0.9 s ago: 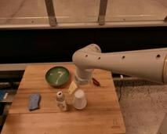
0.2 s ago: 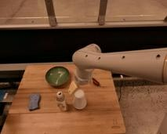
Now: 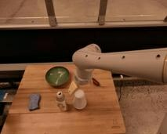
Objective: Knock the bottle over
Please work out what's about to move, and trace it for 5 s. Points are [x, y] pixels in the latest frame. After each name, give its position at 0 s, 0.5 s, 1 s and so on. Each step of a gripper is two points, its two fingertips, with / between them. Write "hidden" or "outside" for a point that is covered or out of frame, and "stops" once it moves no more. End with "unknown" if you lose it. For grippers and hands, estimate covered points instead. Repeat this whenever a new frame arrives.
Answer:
small white labeled bottle: [62, 101] [62, 101] [62, 101] [62, 101] [62, 101] [62, 101] [62, 101] [59, 100] [59, 98] [60, 94] [56, 98]
robot's right gripper: [71, 94]/[88, 84] [73, 94]/[87, 85] [78, 91]/[82, 88] [78, 93]/[79, 93] [74, 102]/[75, 101] [68, 110]/[69, 109] [68, 109]/[69, 108] [61, 106]/[62, 105] [59, 98]/[60, 97] [58, 86]/[59, 85] [58, 83]/[59, 82]

